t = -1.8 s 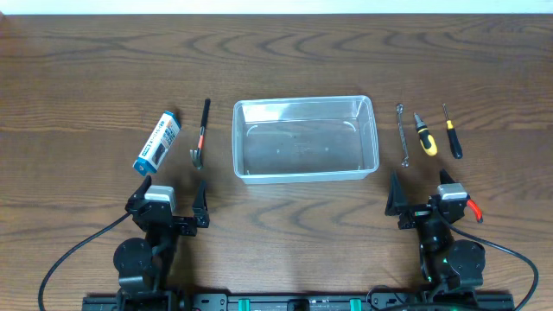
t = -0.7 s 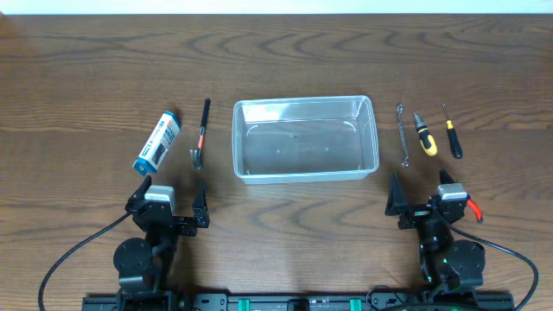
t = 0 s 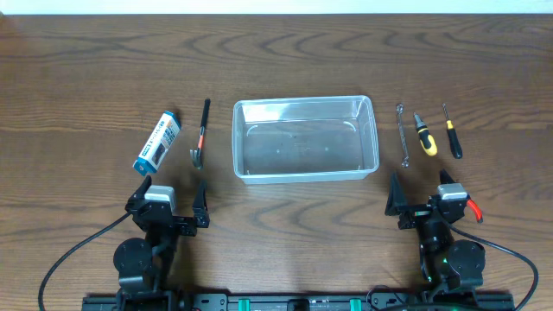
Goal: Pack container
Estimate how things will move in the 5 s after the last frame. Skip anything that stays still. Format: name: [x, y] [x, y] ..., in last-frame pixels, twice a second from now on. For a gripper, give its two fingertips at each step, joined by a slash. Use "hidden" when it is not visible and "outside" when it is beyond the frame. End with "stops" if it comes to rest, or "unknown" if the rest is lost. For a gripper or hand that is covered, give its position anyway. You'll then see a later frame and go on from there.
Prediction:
robot's right gripper: [394, 174]/[439, 171] [410, 165]/[458, 167] [434, 94]/[491, 96] [421, 107]/[466, 106] [411, 121]/[431, 119] [398, 129]/[416, 126] [401, 133]/[412, 131] [402, 131]/[412, 129] [401, 127]/[412, 125] [396, 124]/[407, 122] [394, 130]/[403, 129]

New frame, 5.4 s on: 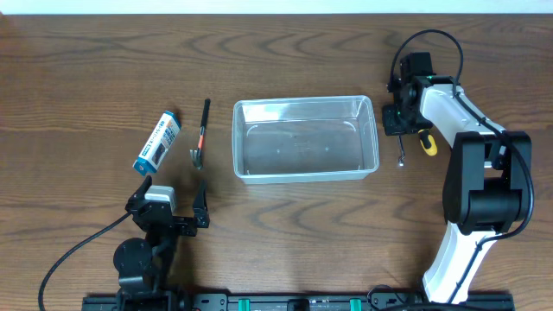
silver wrench: [400, 136] [410, 110] [386, 95] [346, 110] [312, 132] [313, 155] stops
robot's right gripper: [397, 129]/[397, 129] [404, 119]/[404, 119] [383, 72]/[383, 72] [316, 109]/[316, 109] [304, 143]/[304, 143] [303, 156]/[305, 145] [300, 120]/[308, 103] [401, 86]/[420, 76] [421, 116]/[443, 112] [419, 130]/[438, 127] [420, 139]/[439, 135]

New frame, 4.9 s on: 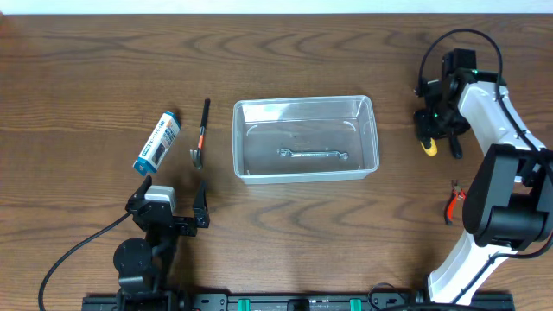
stubby yellow and black screwdriver: [425, 136] [425, 136] [425, 136] [425, 136] [427, 131] [419, 104] [367, 78] hidden hidden hidden hidden
robot's right gripper: [420, 137]/[439, 133] [418, 145]/[436, 141] [419, 140]/[436, 136] [418, 143]/[434, 139] [422, 144]/[430, 142] [421, 97]/[430, 94] [342, 89]/[349, 82] [311, 128]/[315, 120] [316, 150]/[320, 142] [313, 153]/[322, 136] [317, 140]/[333, 120]

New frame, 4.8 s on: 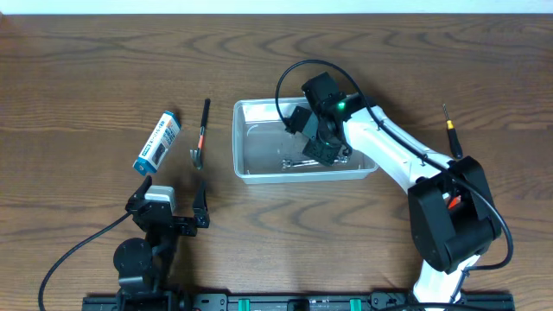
thin black-handled screwdriver: [453, 133] hidden [453, 133] [453, 133] [453, 133] [453, 133] [453, 134] [451, 116] [423, 80] [344, 74] [303, 109]
robot's right gripper: [314, 157]/[325, 137] [369, 100]/[394, 87] [466, 114]/[489, 112] [460, 142]/[474, 142] [457, 136]/[472, 135] [450, 140]/[464, 139] [449, 143]/[458, 142] [451, 144]/[456, 143] [424, 81]/[429, 79] [341, 85]/[344, 82] [312, 120]/[314, 116]

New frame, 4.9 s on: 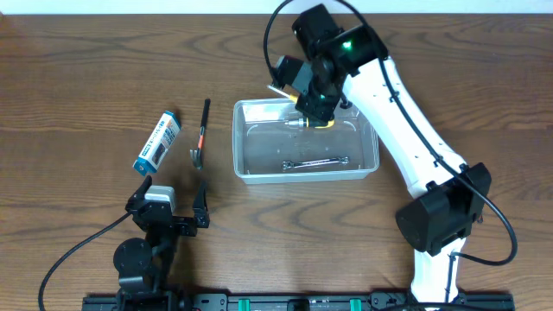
thin black-handled screwdriver: [302, 102] [307, 138] [308, 150] [306, 153] stops
robot's right gripper: [310, 112]/[313, 107] [315, 147]/[317, 143] [315, 160]/[319, 152] [311, 151]/[322, 132] [372, 95]/[396, 85] [463, 92]/[497, 92] [452, 155]/[479, 160] [440, 185]/[465, 192] [434, 196]/[460, 207] [448, 197]/[471, 211] [448, 194]/[473, 208]

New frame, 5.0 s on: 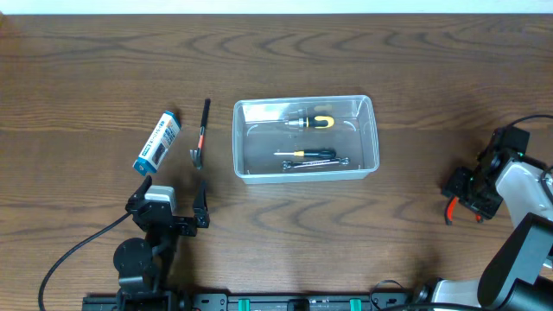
red-handled pliers: [462, 203] [462, 203] [462, 203] [468, 181] [434, 100] [378, 77] [327, 112] [305, 132] [306, 137] stops
robot's right gripper: [448, 194]/[473, 208] [445, 203]/[462, 213] [453, 207]/[453, 207] [456, 196]/[456, 197] [438, 94]/[438, 94] [334, 93]/[335, 93] [309, 125]/[309, 124] [308, 141]/[309, 141] [307, 143]/[310, 139] [301, 148]/[310, 135] [378, 58]/[408, 52]

